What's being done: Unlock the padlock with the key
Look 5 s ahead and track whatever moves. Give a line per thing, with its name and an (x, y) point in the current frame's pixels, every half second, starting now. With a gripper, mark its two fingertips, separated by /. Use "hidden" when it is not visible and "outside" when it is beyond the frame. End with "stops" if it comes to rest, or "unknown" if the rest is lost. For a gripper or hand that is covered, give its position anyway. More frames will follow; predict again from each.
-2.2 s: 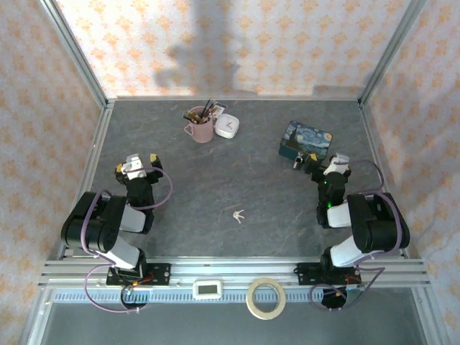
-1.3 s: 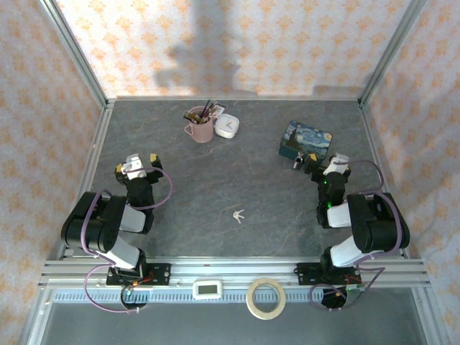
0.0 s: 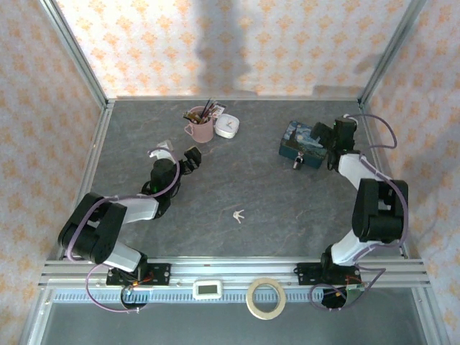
blue Starry Night tin box: (305, 144) (283, 150) (257, 156) (237, 161) (221, 165) (221, 165) (218, 165) (215, 165) stops
small metal padlock: (298, 163) (280, 168) (260, 173) (243, 178) (228, 182) hidden hidden hidden (217, 186) stops
robot's left gripper: (174, 155)/(194, 147) (177, 156)/(195, 148) (175, 156)/(193, 148) (174, 155)/(192, 146) (179, 156)/(196, 147) (184, 158)/(201, 149) (177, 159)/(193, 148) stops
robot's right gripper: (319, 130)/(340, 142) (308, 140)/(325, 147) (276, 149)/(287, 150) (238, 154)/(247, 154) (234, 164)/(251, 161) (222, 191)/(238, 185) (217, 189)/(231, 183) (216, 197)/(229, 193) (232, 208)/(244, 204) (232, 215)/(245, 212) (239, 213)/(243, 212)

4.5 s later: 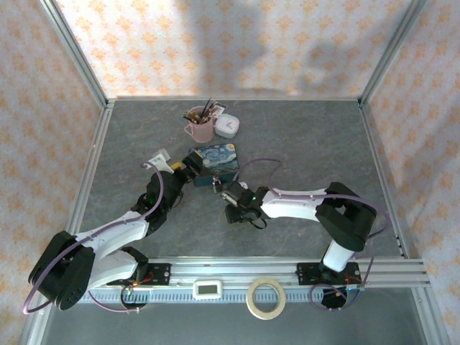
robot's left gripper: (180, 163)/(196, 153) (178, 162)/(194, 152) (181, 162)/(196, 152) (205, 177)/(216, 165) (224, 176)/(226, 159) (228, 175)/(227, 157) stops
robot's right gripper: (232, 215)/(245, 212) (239, 213)/(243, 212) (239, 197)/(239, 197) (240, 176)/(240, 176) (234, 176)/(234, 176) (228, 175)/(228, 175) (228, 180)/(228, 179) (232, 182)/(232, 182) (232, 176)/(232, 176) (230, 173)/(230, 173) (231, 179)/(231, 179)

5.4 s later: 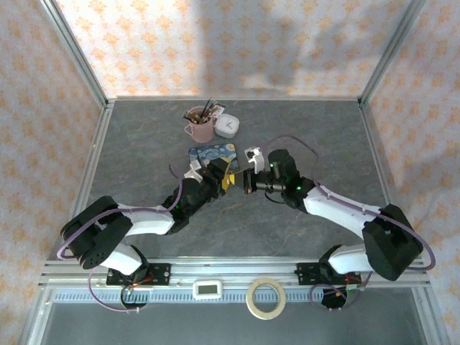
robot's left gripper: (229, 174)/(229, 161) (229, 174)/(229, 161) (228, 174)/(229, 163) (228, 172)/(229, 163) (230, 173)/(231, 164) (229, 172)/(229, 168) (228, 170)/(229, 168) (226, 165)/(227, 164) (232, 164)/(232, 163) (235, 162)/(235, 162) (230, 160)/(232, 152)
robot's right gripper: (231, 177)/(231, 177) (232, 177)/(232, 177) (233, 178)/(233, 178) (231, 178)/(231, 178) (229, 180)/(229, 180) (227, 182)/(227, 182) (229, 181)/(229, 181) (238, 176)/(244, 172) (230, 179)/(234, 175) (229, 180)/(230, 179) (232, 180)/(232, 180)

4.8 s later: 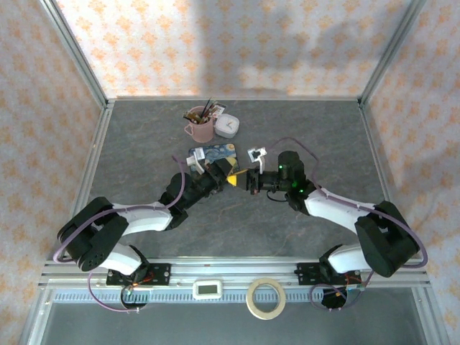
robot's left gripper: (234, 162)/(235, 160) (225, 159)/(228, 152) (232, 162)/(238, 159) (235, 169)/(238, 168) (231, 162)/(231, 162) (231, 156)/(231, 156) stops
robot's right gripper: (230, 178)/(230, 178) (234, 183)/(234, 183) (235, 183)/(235, 183) (234, 183)/(234, 183) (232, 180)/(239, 175) (233, 169)/(238, 166) (233, 167)/(236, 165) (230, 171)/(232, 170) stops

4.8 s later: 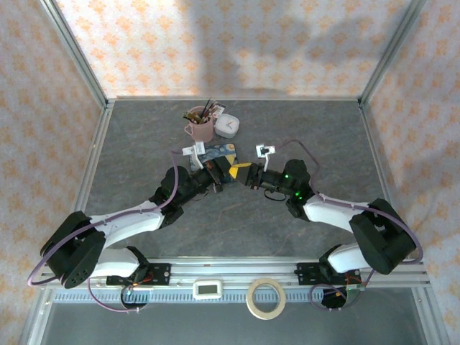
small metal padlock: (217, 186) (217, 186) (217, 186) (217, 186) (217, 186) hidden hidden hidden (224, 180) stops
bunch of silver keys: (233, 175) hidden hidden hidden (234, 172) (236, 173) (236, 179) (236, 187) (236, 196) stops
robot's left gripper: (233, 157)/(233, 157) (231, 156)/(231, 156) (231, 156)/(231, 156) (215, 156)/(222, 152) (202, 190)/(213, 186) (210, 189)/(221, 185) (216, 184)/(223, 181) (223, 183)/(225, 182) (225, 179)/(225, 178) stops
robot's right gripper: (230, 169)/(232, 168) (231, 169)/(232, 168) (231, 169)/(231, 169) (234, 169)/(234, 169) (238, 174)/(238, 174) (240, 176)/(240, 176) (241, 177)/(241, 177) (243, 183)/(243, 182) (240, 199)/(240, 199) (237, 196)/(237, 196) (236, 194)/(236, 194)

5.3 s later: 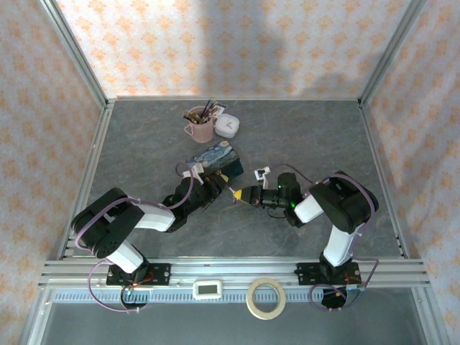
blue Starry Night tin box: (216, 163) (217, 163) (219, 164) (221, 166) (222, 166) (222, 164) (224, 165) (226, 167) (225, 168) (226, 169) (232, 168)
bunch of silver keys: (234, 194) (234, 193) (234, 192) (234, 190) (234, 190) (235, 188) (237, 186) (239, 184) (241, 182) (243, 181) hidden
robot's left gripper: (226, 179)/(227, 179) (227, 179)/(227, 179) (227, 176)/(228, 176) (227, 176)/(227, 176) (227, 177)/(228, 176) (229, 175)/(229, 174) (228, 177)/(229, 176) (236, 184)/(236, 183) (229, 184)/(229, 184) (242, 186)/(244, 184) (240, 179)/(245, 172)
robot's right gripper: (236, 195)/(236, 195) (236, 194)/(237, 194) (236, 190)/(236, 190) (236, 189)/(236, 189) (236, 190)/(236, 190) (237, 188)/(237, 188) (238, 188)/(238, 188) (239, 177)/(239, 177) (243, 175)/(243, 175) (253, 171)/(253, 171) (262, 163)/(262, 163)

